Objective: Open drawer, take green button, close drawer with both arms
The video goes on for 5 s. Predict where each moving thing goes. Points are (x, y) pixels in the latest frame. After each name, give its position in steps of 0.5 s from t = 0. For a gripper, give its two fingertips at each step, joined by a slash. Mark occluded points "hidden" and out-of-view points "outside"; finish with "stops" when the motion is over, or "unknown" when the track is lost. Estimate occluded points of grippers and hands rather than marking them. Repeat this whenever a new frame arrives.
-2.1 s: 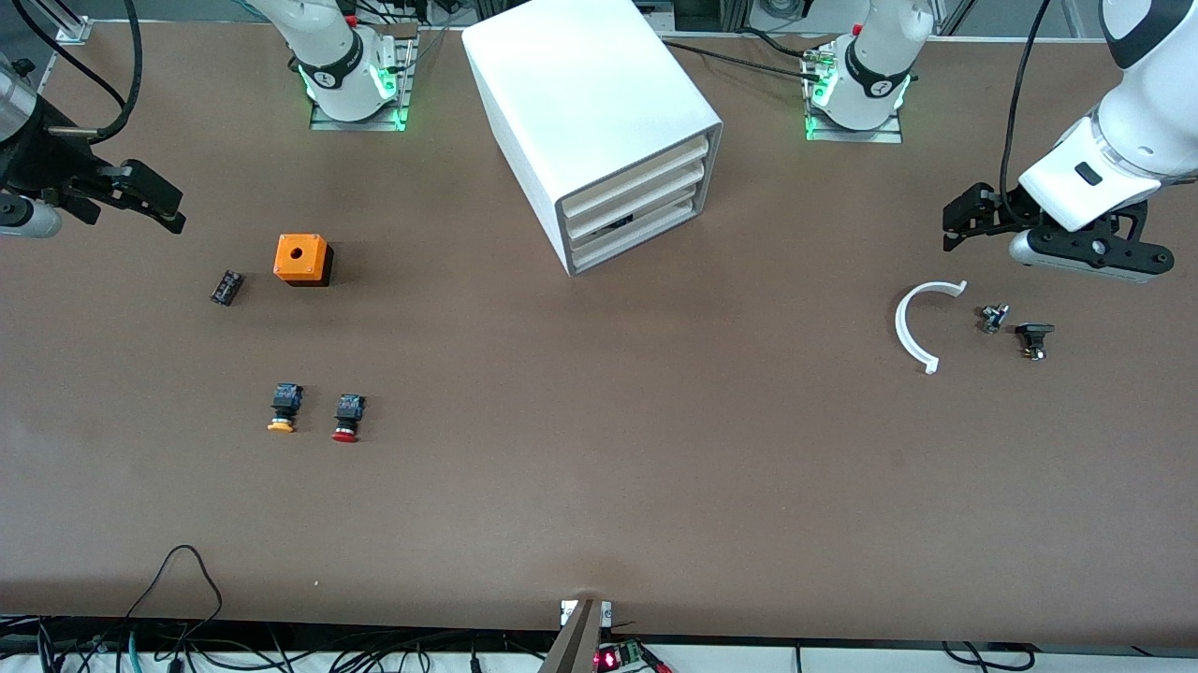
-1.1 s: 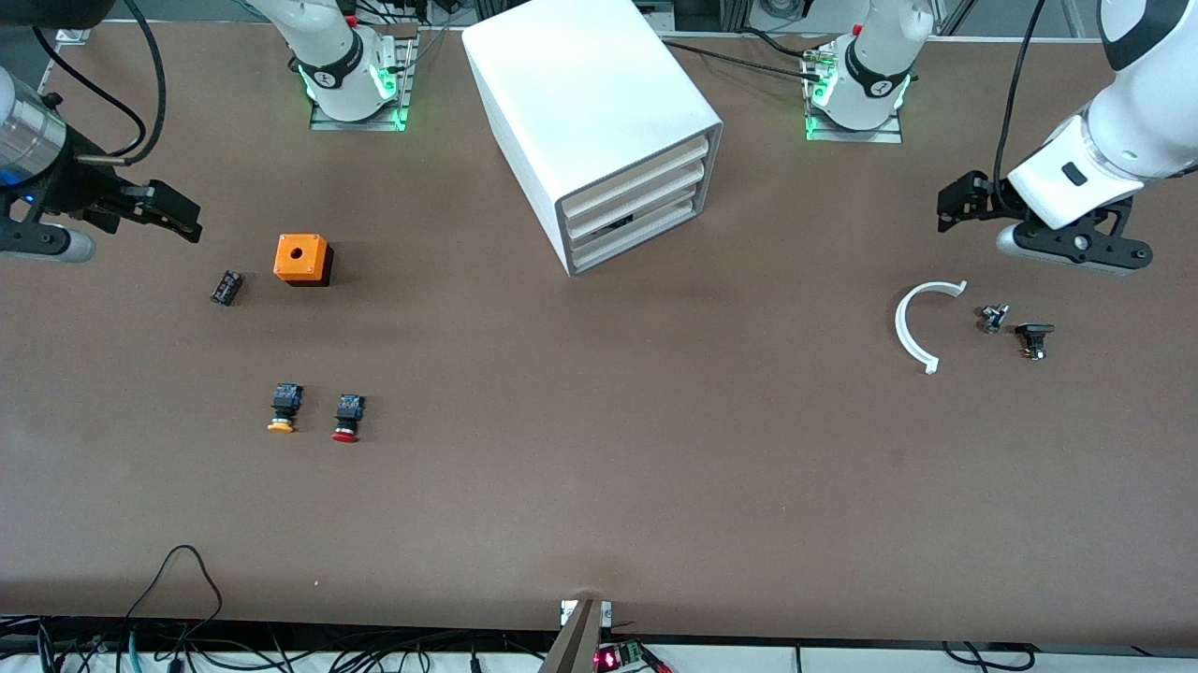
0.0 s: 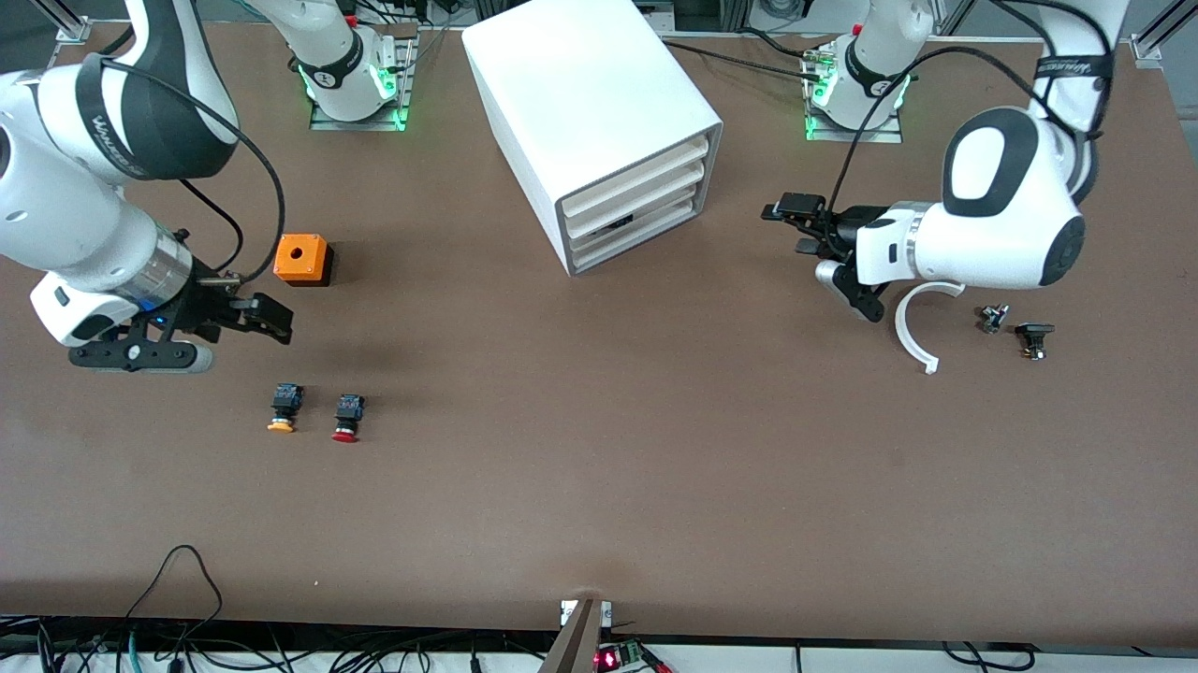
white drawer: (601, 183) (601, 183) (601, 183) (601, 183) (601, 184) (602, 186) (631, 224) (646, 246) stops
green push button: (614, 226) (614, 226) (614, 226) (614, 226) (614, 227) (616, 229) (641, 270) (654, 294) stops
robot's left gripper: (764, 213)/(795, 244) (718, 231)/(732, 261) (677, 224)/(682, 245) (661, 210)/(663, 224) (649, 201)/(651, 214) (649, 206)/(650, 210) (680, 255)/(681, 259) (698, 287)/(700, 295) (730, 286)/(739, 313) (768, 274)/(800, 296) (813, 273)/(868, 295)
robot's right gripper: (218, 337)/(284, 338) (283, 358)/(347, 360) (318, 356)/(380, 365) (359, 352)/(420, 361) (374, 360)/(435, 373) (421, 358)/(479, 377) (476, 365)/(529, 392) (517, 363)/(563, 397) (598, 318)/(637, 355) (626, 297)/(660, 337) (639, 284)/(670, 324)

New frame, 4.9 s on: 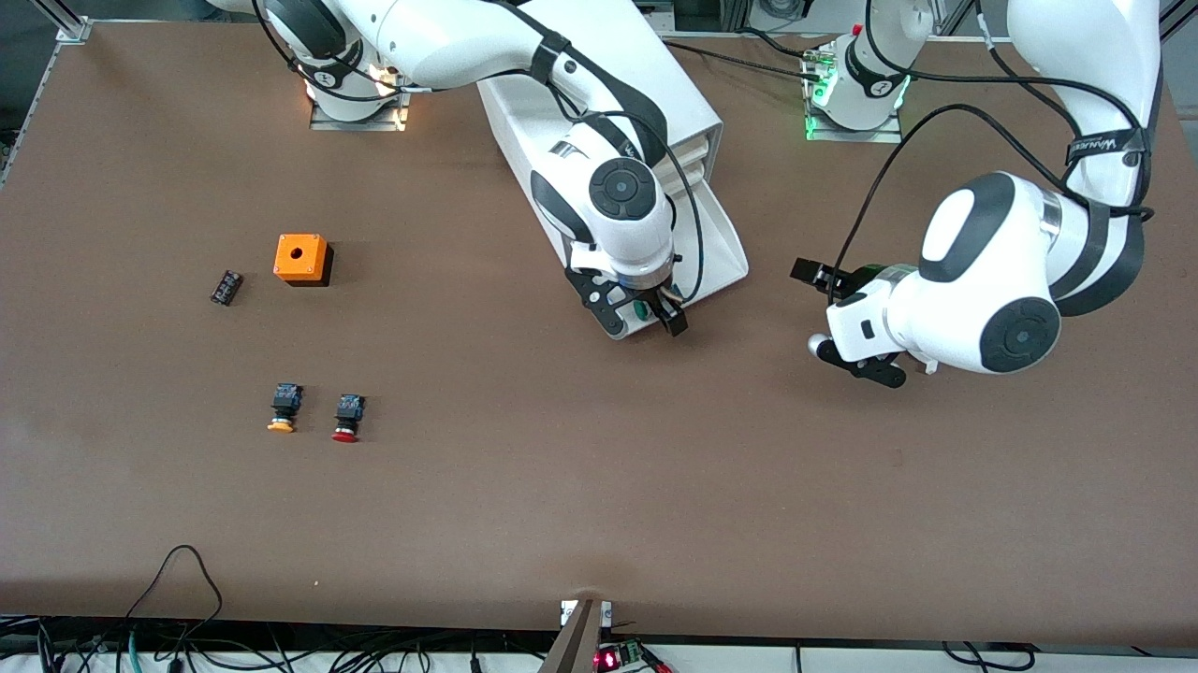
white drawer: (650, 252) (650, 252) (650, 252) (650, 252) (650, 252) (650, 252) (650, 252) (649, 252) (648, 249) (637, 231) (619, 206)
green push button: (657, 301) (657, 301) (649, 306) (641, 310) (626, 317) (552, 347) (468, 383) (407, 411) stops
robot's left gripper: (797, 270)/(848, 292) (860, 294)/(923, 314) (880, 304)/(945, 323) (858, 304)/(924, 315) (831, 313)/(897, 315) (787, 348)/(847, 343) (733, 359)/(788, 348) (685, 353)/(732, 339) (665, 330)/(710, 313) (655, 303)/(700, 285) (640, 276)/(686, 260)
robot's right gripper: (638, 285)/(669, 326) (641, 281)/(671, 321) (649, 292)/(664, 312) (651, 295)/(664, 313) (624, 304)/(642, 321) (548, 333)/(573, 340) (436, 389)/(461, 390) (393, 414)/(417, 414) (386, 422)/(408, 421) (380, 422)/(414, 421) (311, 424)/(364, 426)

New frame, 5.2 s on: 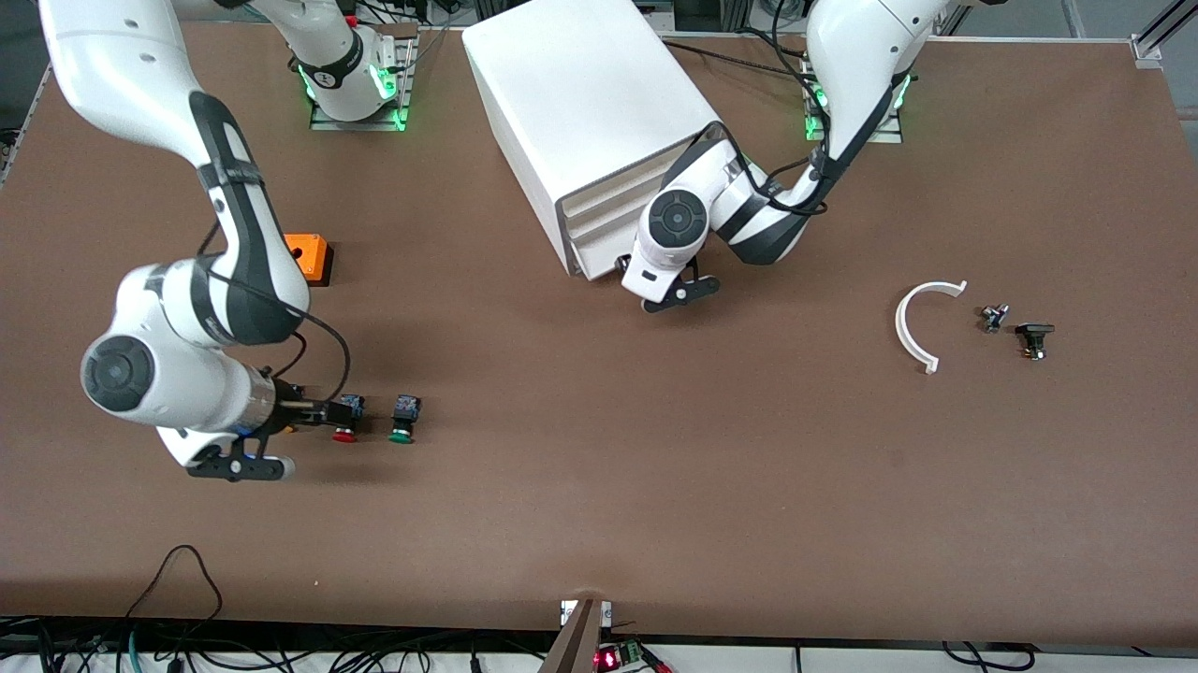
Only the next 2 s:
robot's left gripper: (634, 267)/(679, 252) (617, 246)/(662, 232) (615, 242)/(660, 228) (652, 275)/(703, 263) (767, 287)/(830, 288)
robot's right gripper: (291, 417)/(345, 420) (234, 359)/(292, 365) (206, 293)/(268, 299) (157, 244)/(230, 249) (148, 240)/(222, 246)

